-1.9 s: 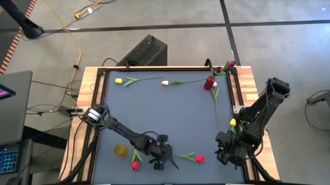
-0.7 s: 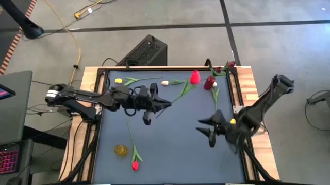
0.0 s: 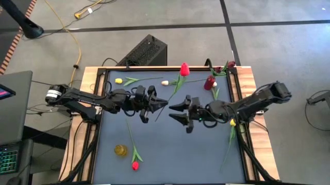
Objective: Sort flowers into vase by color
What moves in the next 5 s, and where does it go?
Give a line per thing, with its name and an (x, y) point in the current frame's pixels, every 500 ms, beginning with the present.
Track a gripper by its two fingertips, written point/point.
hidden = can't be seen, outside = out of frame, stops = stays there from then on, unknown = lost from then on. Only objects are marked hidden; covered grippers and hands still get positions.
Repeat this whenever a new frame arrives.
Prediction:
red tulip: (175, 88) (178, 90) (178, 91) (177, 91) (173, 96) (174, 95) (174, 95) (173, 96) (172, 92) (169, 85) (169, 65)
robot's left gripper: (168, 103)/(168, 103) (169, 105)/(169, 105) (169, 102)/(169, 102) (169, 102)/(169, 103) (169, 108)/(168, 111) (170, 106)/(169, 110) (174, 106)/(173, 111) (173, 108)/(173, 109) (173, 107)/(173, 107) (173, 99)/(173, 99) (175, 77)/(175, 77)
robot's right gripper: (169, 115)/(169, 108) (163, 111)/(164, 104) (163, 108)/(163, 105) (163, 107)/(163, 107) (168, 114)/(168, 114) (169, 115)/(169, 115) (170, 114)/(170, 114) (170, 115)/(170, 115) (170, 117)/(170, 115) (181, 117)/(183, 111) (194, 125)/(197, 120)

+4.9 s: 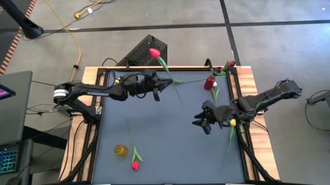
red tulip: (166, 70) (182, 48) (201, 45) (204, 50) (206, 56) (206, 65) (206, 67) (207, 67) (209, 68) stops
robot's left gripper: (173, 81)/(173, 81) (190, 59)/(190, 59) (206, 56)/(206, 56) (207, 60)/(207, 60) (209, 63)/(209, 63) (210, 69)/(210, 70) (207, 74)/(208, 79) (203, 72)/(204, 77) (198, 71)/(199, 77) (167, 89)/(168, 94) (142, 114)/(140, 120)
robot's right gripper: (192, 123)/(195, 118) (200, 130)/(203, 125) (202, 129)/(205, 124) (202, 129)/(205, 124) (202, 129)/(205, 125) (202, 129)/(205, 125) (202, 129)/(205, 125) (202, 129)/(205, 124) (201, 126)/(205, 122) (199, 121)/(203, 116) (195, 119)/(198, 113)

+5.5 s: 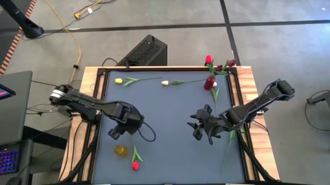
red tulip: (134, 151) (134, 151) (134, 151) (141, 148) (157, 141) (170, 130) (176, 111) (176, 101) (174, 98) (174, 96) (177, 94)
robot's left gripper: (129, 127)/(125, 131) (132, 129)/(127, 132) (131, 131)/(127, 133) (129, 133)/(129, 133) (142, 128)/(142, 128) (159, 118)/(159, 118) (161, 106)/(161, 106) (166, 109)/(166, 109) (166, 108)/(166, 108) (167, 106)/(167, 106) (167, 105)/(167, 105)
robot's right gripper: (187, 123)/(190, 116) (184, 124)/(187, 118) (183, 124)/(187, 118) (183, 124)/(187, 118) (185, 124)/(188, 118) (190, 123)/(193, 117) (189, 119)/(193, 113) (182, 111)/(184, 104) (175, 111)/(175, 103) (167, 108)/(168, 99) (166, 105)/(167, 99)

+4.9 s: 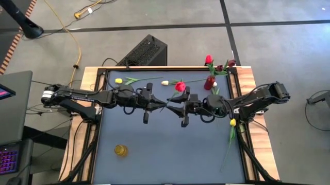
red tulip: (174, 95) (187, 91) (200, 87) (212, 83) (213, 84) (214, 84) (215, 84) (214, 82) (216, 81) (217, 79) (216, 77)
robot's left gripper: (167, 105)/(167, 105) (167, 105)/(167, 105) (165, 100)/(165, 105) (165, 98)/(165, 104) (164, 97)/(165, 102) (164, 93)/(165, 98) (164, 92)/(165, 98) (163, 93)/(165, 99) (162, 93)/(164, 99) stops
robot's right gripper: (166, 106)/(167, 99) (166, 102)/(166, 101) (184, 101)/(184, 101) (209, 90)/(209, 90) (215, 87)/(215, 87) (211, 88)/(211, 88) (211, 82)/(212, 82) (212, 79)/(212, 79) (213, 78)/(213, 78) (216, 79)/(216, 79) (215, 74)/(215, 74)

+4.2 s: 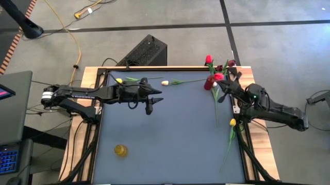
red tulip: (218, 81) (216, 78) (215, 76) (214, 73) (213, 72) (212, 71) (212, 70) (212, 71) (212, 72) stops
robot's right gripper: (214, 79)/(215, 79) (215, 78)/(216, 78) (213, 74)/(213, 74) (213, 72)/(213, 72) (214, 71)/(214, 71) (211, 73)/(211, 72) (212, 72)/(213, 71) (212, 73)/(213, 73) (211, 73)/(213, 72) (211, 77)/(215, 73) (213, 79)/(218, 75)

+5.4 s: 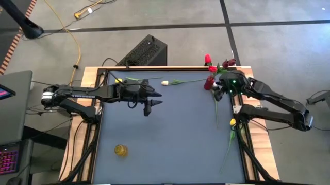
yellow tulip: (230, 139) (230, 139) (230, 139) (230, 139) (230, 139) (230, 139) (230, 139) (224, 136) (215, 131) (201, 120) (184, 112)
robot's left gripper: (162, 96)/(163, 101) (159, 106)/(159, 111) (159, 108)/(159, 114) (159, 108)/(159, 113) (159, 106)/(159, 112) (159, 103)/(160, 108) (159, 100)/(160, 105) (159, 100)/(160, 105) (159, 100)/(160, 105) (159, 101)/(160, 105) (164, 105)/(165, 111)
robot's right gripper: (211, 88)/(215, 83) (213, 101)/(217, 96) (213, 115)/(217, 111) (217, 129)/(223, 127) (225, 141)/(233, 140) (223, 146)/(230, 145) (227, 147)/(234, 146) (226, 146)/(232, 145) (222, 145)/(222, 145) (200, 128)/(201, 128) (175, 114)/(175, 114)

